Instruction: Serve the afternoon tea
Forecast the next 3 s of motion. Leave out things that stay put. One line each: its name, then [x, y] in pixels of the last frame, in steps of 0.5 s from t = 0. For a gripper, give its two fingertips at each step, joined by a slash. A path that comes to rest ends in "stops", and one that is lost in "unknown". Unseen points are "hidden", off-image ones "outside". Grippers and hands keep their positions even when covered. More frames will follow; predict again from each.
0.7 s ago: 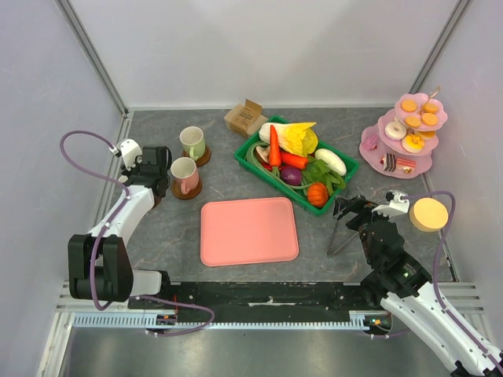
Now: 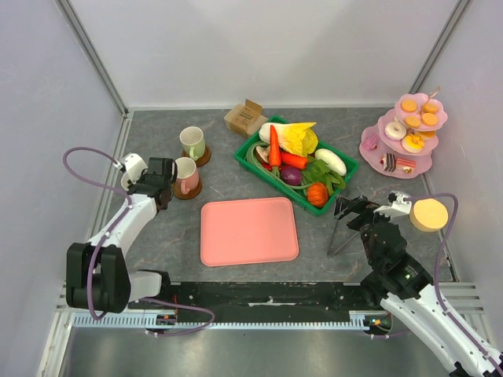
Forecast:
robot's left gripper: [145, 196]/[148, 193] [147, 202]/[150, 199] [145, 199]/[148, 196] [143, 200]/[148, 195] [136, 198]/[149, 186] [132, 178]/[153, 157] [197, 190]/[220, 185]

